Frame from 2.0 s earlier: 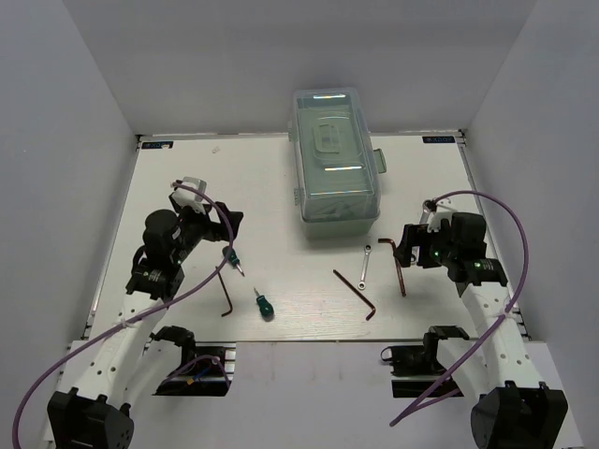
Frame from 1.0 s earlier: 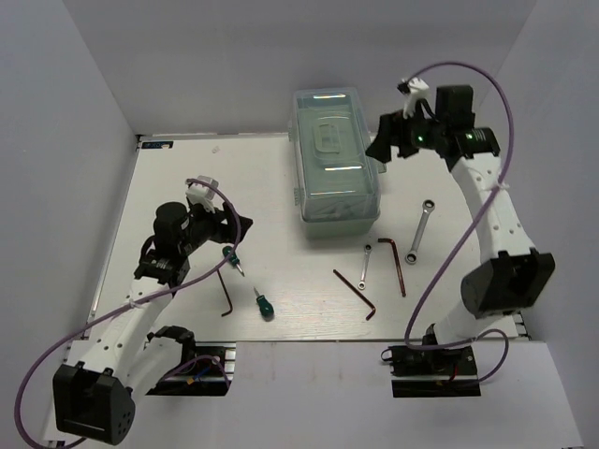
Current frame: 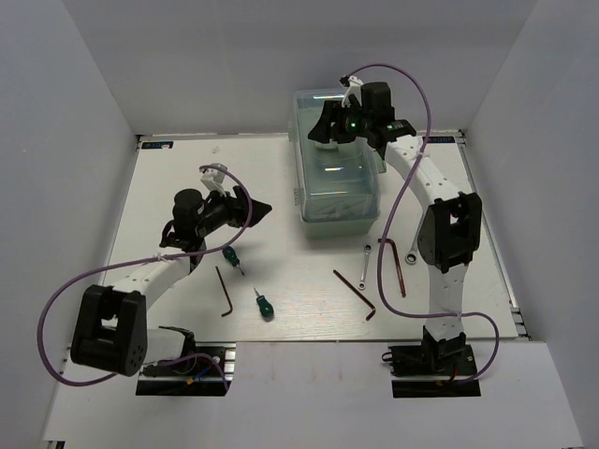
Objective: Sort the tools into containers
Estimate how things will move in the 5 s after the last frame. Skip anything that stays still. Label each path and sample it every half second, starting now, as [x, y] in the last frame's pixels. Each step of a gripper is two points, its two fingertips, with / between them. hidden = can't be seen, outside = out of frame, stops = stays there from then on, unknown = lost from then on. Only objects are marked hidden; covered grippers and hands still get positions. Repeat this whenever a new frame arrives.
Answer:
robot's left gripper: [254, 204]/[270, 207] [261, 184]/[276, 187] [275, 165]/[287, 167] [284, 138]/[294, 141] [306, 147]/[313, 149] [313, 137]/[320, 139] [317, 137]/[327, 139] [320, 135]/[331, 136] [324, 130]/[333, 130] stops
robot's right gripper: [310, 135]/[325, 134] [304, 137]/[322, 137] [308, 135]/[321, 138] [309, 134]/[321, 137] [312, 134]/[321, 137] [315, 131]/[322, 135] [316, 130]/[323, 134] [317, 122]/[334, 129] [393, 138]/[415, 146] [394, 173]/[410, 181] [382, 159]/[390, 168]

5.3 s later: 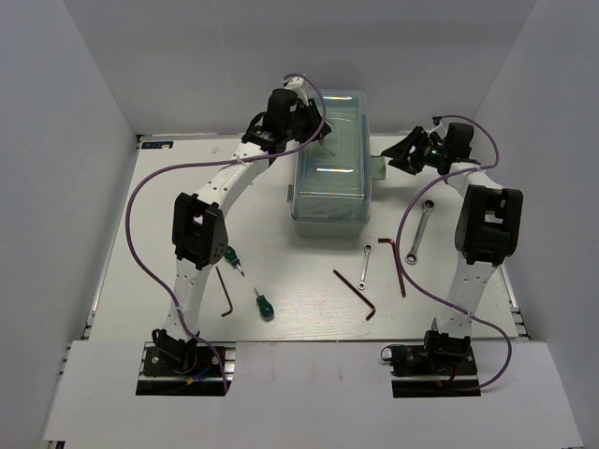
green toolbox with clear lid: [331, 163] [331, 163] [331, 163] [331, 162] [326, 158] [322, 154] [317, 156] [313, 160] [310, 165] [310, 170] [310, 171]
robot's left gripper: [325, 131]/[330, 130] [325, 131]/[330, 130] [325, 130]/[330, 130] [323, 129]/[328, 128] [311, 125]/[315, 124] [283, 117]/[286, 115] [246, 138]/[249, 137] [223, 159]/[240, 149] [208, 164]/[226, 152] [186, 162]/[206, 148] [201, 164]/[201, 164]
robot's right gripper: [383, 153]/[389, 162] [383, 158]/[389, 166] [379, 167]/[380, 170] [378, 164]/[379, 165] [378, 157]/[379, 158] [382, 159]/[383, 159] [389, 161]/[389, 162] [393, 160]/[394, 161] [395, 160]/[396, 161] [395, 160]/[395, 161] [411, 159]/[428, 170]

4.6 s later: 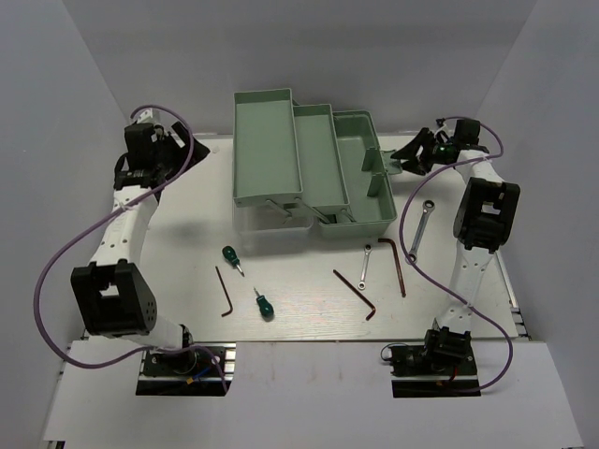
large silver wrench: [420, 232] [420, 232] [420, 232] [420, 232] [433, 228] [396, 178] [369, 184] [355, 201] stops
small silver wrench: [365, 267] [365, 267] [365, 267] [365, 267] [365, 267] [365, 267] [365, 267] [365, 267] [365, 267] [376, 249] [376, 213]
robot's left gripper: [187, 163]/[208, 150] [206, 172]/[206, 172] [242, 225]/[258, 228] [267, 248]/[283, 254] [312, 260]/[328, 270] [339, 265]/[356, 278] [353, 261]/[372, 274] [362, 260]/[374, 267] [365, 263]/[367, 264] [377, 255]/[379, 256] [394, 196]/[396, 197]
robot's right gripper: [392, 156]/[399, 167] [418, 168]/[439, 176] [419, 236]/[431, 239] [419, 234]/[423, 235] [430, 240]/[435, 241] [403, 183]/[406, 183] [356, 178]/[370, 179] [383, 169]/[391, 169] [418, 178]/[439, 184] [433, 227]/[433, 227] [414, 229]/[423, 230]

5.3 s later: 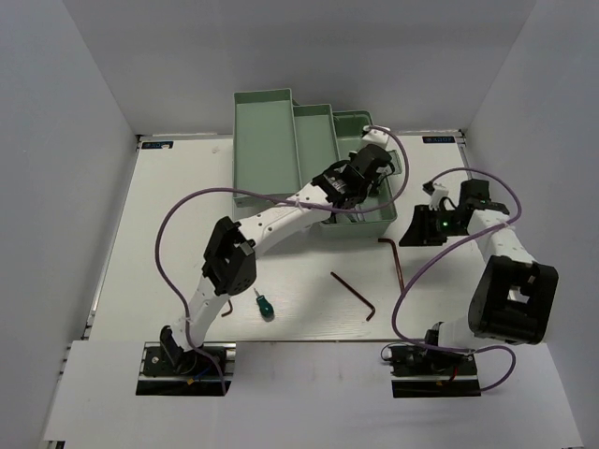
large brown hex key: [397, 265] [397, 265] [399, 264] [404, 263] [412, 269] [398, 244] [370, 198] [342, 151] [327, 158] [321, 175] [320, 176]
robot's left gripper: [367, 175]/[369, 176] [355, 169]/[377, 173] [336, 182]/[353, 186] [303, 254]/[321, 258] [328, 287]/[349, 294] [348, 291]/[370, 294] [349, 295]/[372, 294] [351, 295]/[375, 293] [349, 297]/[373, 294] [344, 301]/[368, 298] [344, 300]/[364, 298]
robot's right gripper: [400, 243]/[409, 243] [396, 260]/[405, 259] [397, 264]/[401, 263] [406, 262]/[407, 262] [417, 273]/[419, 273] [410, 263]/[411, 262] [401, 204]/[402, 204] [343, 145]/[344, 145] [316, 154]/[323, 155] [368, 160]/[378, 158] [409, 207]/[419, 207]

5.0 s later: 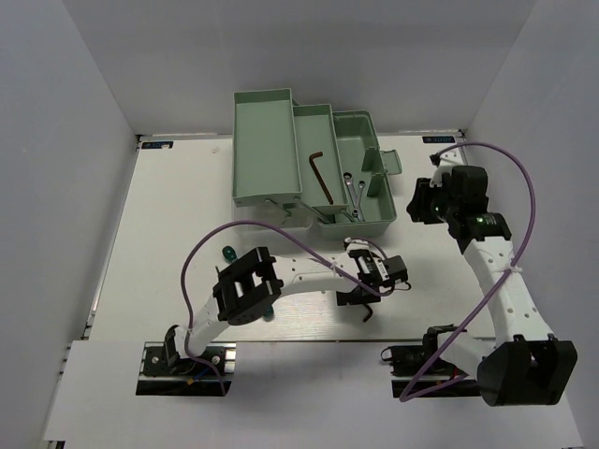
medium brown hex key: [354, 296] [348, 296] [344, 301] hidden hidden hidden hidden [296, 163] stops
robot's left gripper: [344, 300]/[364, 298] [347, 301]/[351, 301] [345, 307]/[345, 307] [373, 237]/[373, 237] [345, 153]/[345, 153] [318, 149]/[333, 151] [309, 164]/[309, 164] [210, 267]/[235, 262] [172, 271]/[189, 262] [168, 274]/[187, 267] [165, 275]/[184, 268]
robot's right gripper: [409, 207]/[419, 207] [409, 218]/[419, 218] [411, 236]/[414, 236] [427, 246]/[427, 246] [423, 250]/[423, 250] [403, 252]/[414, 251] [374, 269]/[375, 268] [329, 280]/[331, 275] [243, 276]/[249, 267] [221, 290]/[227, 281] [221, 287]/[226, 281]

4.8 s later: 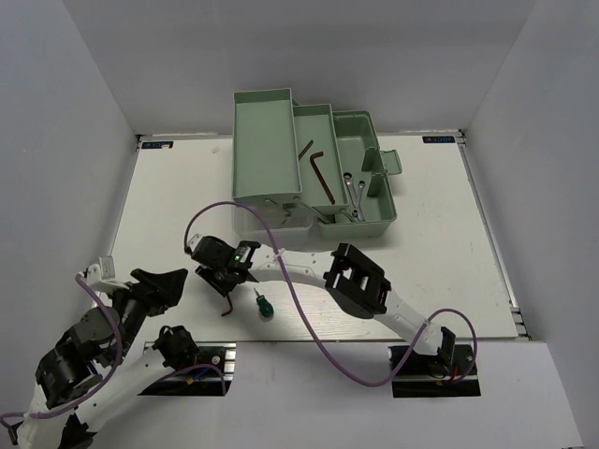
thin brown hex key: [225, 292] [229, 291] [236, 293] [234, 272] [288, 256] [333, 218] [320, 157] [310, 180] stops
robot's left gripper: [165, 275]/[184, 268] [165, 274]/[184, 268] [165, 274]/[184, 268] [166, 274]/[185, 267] [214, 268]/[238, 265] [235, 280]/[260, 278] [242, 293]/[267, 286] [247, 302]/[272, 294] [265, 308]/[275, 305] [296, 261]/[308, 262] [279, 140]/[293, 139]
robot's right gripper: [220, 289]/[227, 280] [225, 283]/[225, 283] [232, 289]/[232, 289] [221, 267]/[221, 267] [285, 251]/[285, 251] [332, 209]/[332, 209] [318, 147]/[318, 147] [318, 158]/[332, 154] [349, 178]/[363, 177] [357, 216]/[357, 216] [333, 275]/[333, 275]

